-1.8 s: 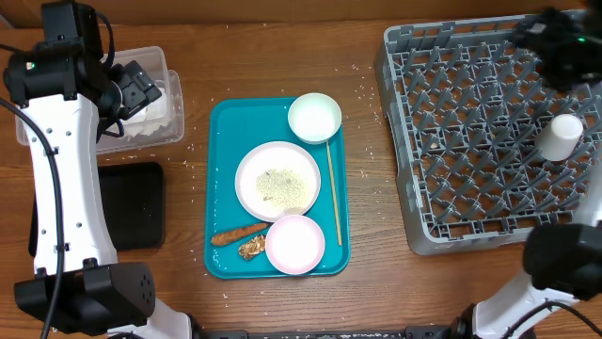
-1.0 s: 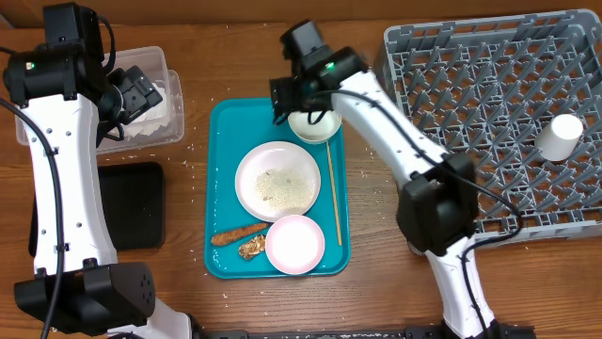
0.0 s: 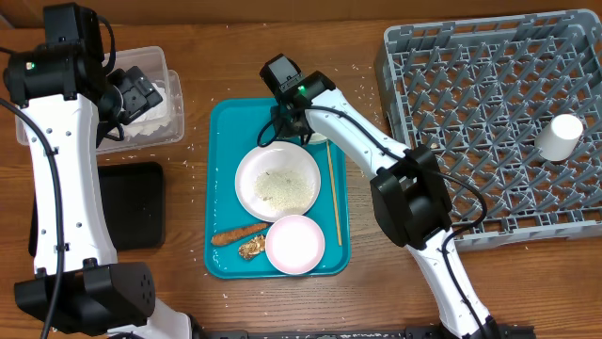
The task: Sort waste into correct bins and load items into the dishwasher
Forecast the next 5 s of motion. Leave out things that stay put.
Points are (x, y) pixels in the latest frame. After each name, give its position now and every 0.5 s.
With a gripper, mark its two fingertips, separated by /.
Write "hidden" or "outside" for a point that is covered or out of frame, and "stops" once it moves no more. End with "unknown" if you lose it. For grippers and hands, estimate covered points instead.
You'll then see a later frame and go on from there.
white bowl: (314, 118) (377, 93) (439, 67) (501, 42) (503, 33) (499, 37) (515, 44) (512, 44) (506, 44) (519, 53) (521, 75)
robot's right gripper: (292, 129)/(299, 127) (289, 103)/(289, 103) (432, 12)/(432, 12) (506, 19)/(506, 19) (512, 11)/(512, 11) (511, 13)/(511, 13) (529, 25)/(529, 25) (515, 10)/(515, 10) (525, 25)/(525, 27) (548, 43)/(547, 50) outside

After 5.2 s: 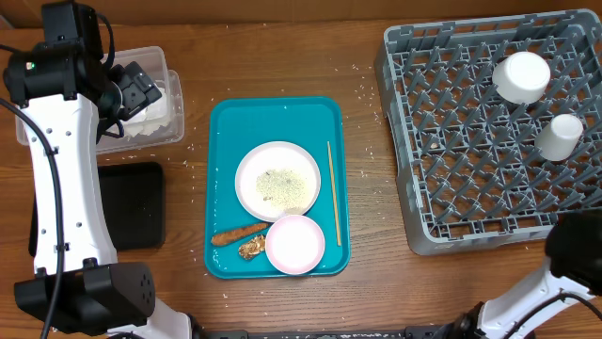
robot's left gripper: (102, 130)/(147, 97) (113, 123)/(154, 87) (125, 154)/(165, 117) (169, 152)/(214, 124) (217, 136)/(264, 121) (282, 149)/(325, 148) (291, 159)/(327, 158) (300, 164)/(329, 164) (302, 167)/(325, 166) stops
robot's right gripper: outside (376, 66)/(420, 78) (292, 130)/(338, 120) (329, 118)/(377, 118) (363, 96)/(408, 108) (444, 78)/(487, 101) (469, 80)/(513, 104) stops

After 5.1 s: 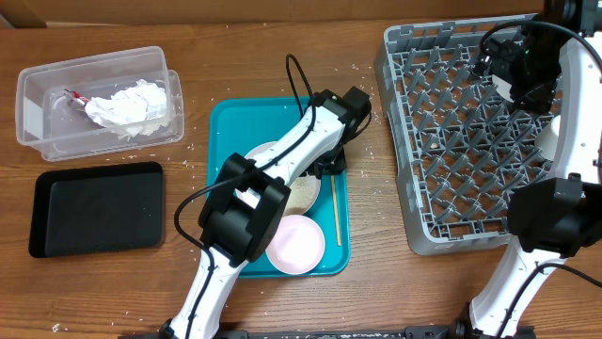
large pink plate: (277, 181) (277, 181) (271, 178) (257, 176) (239, 170) (198, 169) (146, 166) (112, 173) (99, 176) (104, 176) (111, 178)
pile of white rice: (283, 189) (283, 189) (277, 186) (268, 187) hidden hidden (154, 176) (121, 182) (107, 187) (109, 195) (114, 202)
robot's left gripper: (301, 172)/(321, 171) (306, 172)/(319, 171) (309, 173)/(310, 173) (296, 178)/(296, 178) (285, 169)/(285, 169) (240, 151)/(240, 151) (182, 142)/(182, 142) (144, 139)/(145, 139) (128, 140)/(128, 140) (122, 138)/(122, 138) (125, 135)/(125, 135)

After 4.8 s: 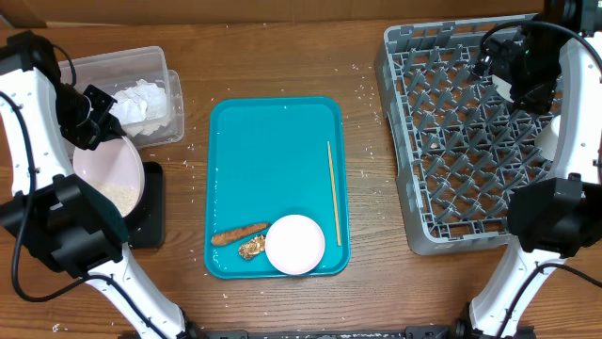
large pink plate: (108, 176) (115, 180) (111, 176) (107, 172) (102, 168) (99, 165) (101, 163) (98, 173) (117, 169) (171, 153) (244, 128)
pile of white rice: (113, 199) (117, 206) (115, 212) stops
robot's left gripper: (124, 136)/(124, 135) (122, 138)/(122, 138) (108, 136)/(108, 135) (95, 134)/(95, 134) (85, 129)/(85, 129) (70, 129)/(70, 129) (72, 130)/(72, 129) (70, 142)/(70, 142) (78, 136)/(78, 136) (183, 117)/(183, 117) (284, 114)/(285, 114)

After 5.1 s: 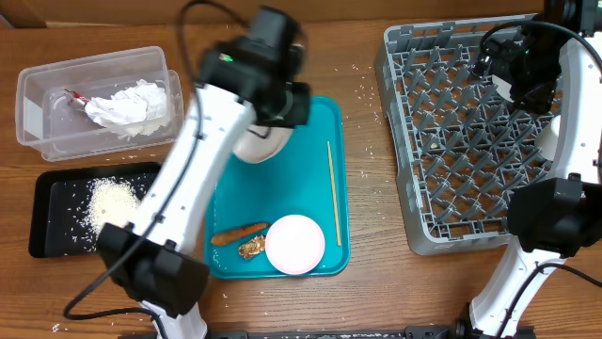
large pink plate: (258, 123) (264, 130) (264, 143) (262, 151) (262, 151) (262, 151) (262, 151) (262, 151) (266, 150) (339, 84) (446, 28)
robot's left gripper: (296, 113)/(298, 113) (305, 136)/(305, 136) (301, 144)/(316, 147) (286, 119)/(301, 120) (134, 84)/(178, 54) (74, 101)/(111, 62) (76, 99)/(117, 63) stops
robot's right gripper: (469, 80)/(513, 104) (469, 80)/(514, 104) (469, 80)/(513, 104) (470, 76)/(514, 100) (438, 37)/(469, 65) (311, 87)/(354, 90) (291, 133)/(322, 132) (285, 150)/(307, 149) (301, 154)/(302, 154) (367, 84)/(367, 84) (500, 35)/(500, 35)

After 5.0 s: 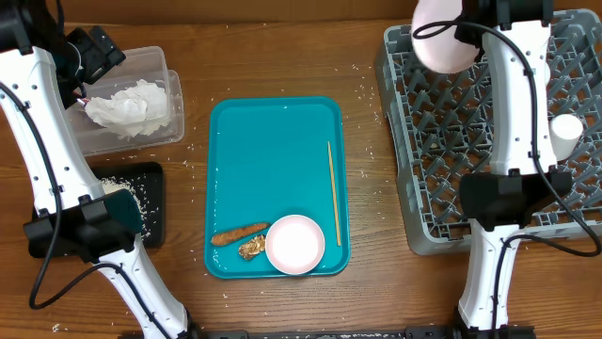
large pink plate: (446, 28) (446, 40) (441, 54) (442, 60) stops
wooden chopstick: (334, 193) (334, 193) (334, 193) (334, 193) (334, 193) (334, 193) (334, 193) (334, 193) (337, 183) (343, 167) (349, 150)
robot's right gripper: (500, 35)/(500, 35) (496, 43)/(496, 43) (478, 51)/(480, 51) (407, 48)/(460, 55) (336, 96)/(384, 97) (314, 150)/(350, 148) (321, 169)/(344, 168) (313, 172)/(335, 169) (317, 174)/(338, 171) (332, 178)/(332, 178) (348, 141)/(348, 141)

